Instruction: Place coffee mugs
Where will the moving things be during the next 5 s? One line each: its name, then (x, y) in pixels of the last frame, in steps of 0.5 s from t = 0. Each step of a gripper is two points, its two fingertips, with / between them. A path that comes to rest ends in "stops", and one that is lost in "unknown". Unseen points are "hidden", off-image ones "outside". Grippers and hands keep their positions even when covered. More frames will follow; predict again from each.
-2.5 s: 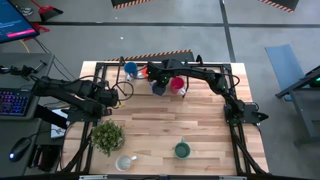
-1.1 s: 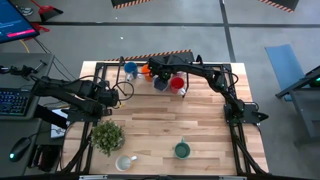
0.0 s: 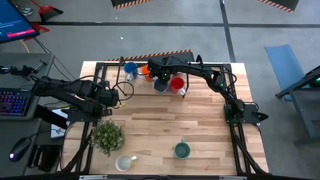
robot's left gripper: (113, 98)/(113, 102) (113, 98)/(113, 102) (113, 98)/(113, 102) (114, 98)/(114, 102) (118, 98)/(119, 102) (130, 104)/(131, 108) (133, 106)/(134, 109) (125, 106)/(126, 109) (121, 105)/(122, 109) (113, 102)/(114, 106) (109, 99)/(110, 102)
robot's right gripper: (162, 81)/(162, 81) (162, 82)/(163, 81) (161, 81)/(163, 79) (165, 90)/(167, 87) (172, 124)/(172, 121) (190, 133)/(190, 130) (188, 145)/(187, 142) (180, 146)/(180, 142) (179, 146)/(179, 142) (180, 146)/(179, 142) (177, 138)/(177, 137)

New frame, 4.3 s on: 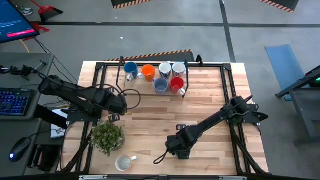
green mug: hidden hidden hidden (145, 105) (143, 98) (146, 105) (148, 112) stops
robot's left gripper: (116, 104)/(117, 107) (110, 99)/(111, 103) (109, 97)/(110, 100) (109, 94)/(110, 98) (109, 93)/(111, 97) (109, 92)/(111, 95) (110, 92)/(112, 95) (110, 92)/(112, 95) (110, 92)/(112, 95) (112, 93)/(113, 97) (120, 95)/(122, 99)
robot's right gripper: (180, 146)/(179, 143) (178, 141)/(178, 141) (167, 124)/(167, 124) (145, 94)/(145, 94) (145, 89)/(145, 89) (145, 99)/(145, 99) (148, 108)/(148, 108) (151, 110)/(151, 109) (147, 108)/(147, 106) (145, 110)/(146, 107) (141, 111)/(141, 108)

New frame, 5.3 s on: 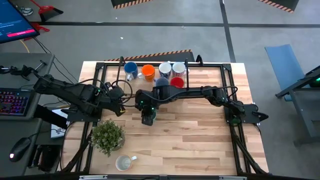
robot's left gripper: (123, 96)/(125, 99) (123, 96)/(125, 99) (124, 96)/(126, 99) (127, 97)/(129, 100) (143, 127)/(143, 132) (132, 149)/(131, 153) (129, 154)/(128, 158) (128, 155)/(126, 159) (128, 153)/(127, 157) (130, 151)/(130, 151) (132, 130)/(132, 131)
robot's right gripper: (142, 117)/(142, 114) (146, 126)/(146, 123) (176, 129)/(176, 126) (194, 135)/(195, 132) (199, 136)/(200, 133) (198, 135)/(199, 132) (197, 136)/(198, 133) stops

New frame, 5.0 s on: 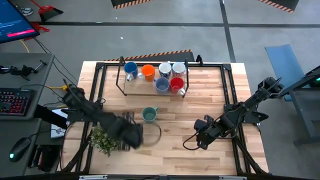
pale yellow and white mug: hidden (132, 91) (131, 89) (130, 88) (129, 87) (129, 85) (129, 85) hidden (129, 85) stops
robot's left gripper: (132, 130)/(132, 131) (134, 88)/(134, 88) (132, 81)/(132, 81) (129, 82)/(129, 82) (129, 80)/(129, 80) (128, 78)/(128, 81) (127, 73)/(128, 76) (131, 90)/(132, 93) (136, 126)/(136, 130) (129, 139)/(129, 143) (132, 140)/(132, 143)
robot's right gripper: (196, 136)/(197, 133) (194, 136)/(195, 133) (194, 136)/(195, 134) (194, 137)/(195, 134) (193, 137)/(194, 134) (192, 138)/(193, 135) (192, 138)/(192, 135) (192, 138)/(192, 135) (174, 132)/(174, 128) (166, 116)/(166, 113) (154, 113)/(153, 110)

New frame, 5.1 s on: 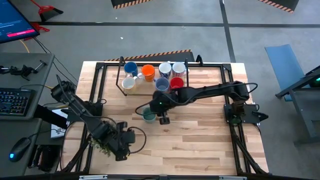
green mug: (149, 114) (149, 115) (150, 115) (150, 115) (147, 114) (144, 105) (145, 97) (147, 91) (147, 87) stops
robot's left gripper: (131, 142)/(131, 146) (132, 154)/(131, 158) stops
robot's right gripper: (153, 113)/(153, 110) (151, 110)/(151, 107) (150, 110)/(149, 107) (149, 109)/(148, 107) (146, 106)/(146, 106) (142, 99)/(142, 99) (144, 89)/(144, 89) (146, 83)/(146, 83) (147, 81)/(147, 81) stops

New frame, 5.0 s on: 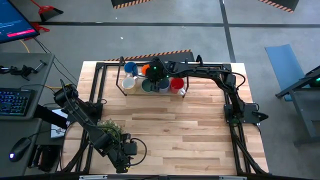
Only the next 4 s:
robot's right gripper: (147, 79)/(147, 79) (146, 79)/(146, 79) (146, 80)/(146, 79) (145, 79)/(145, 77) (145, 79)/(145, 77) (144, 78)/(144, 76) (163, 95)/(163, 93) (163, 111)/(163, 108) (163, 121)/(164, 118)

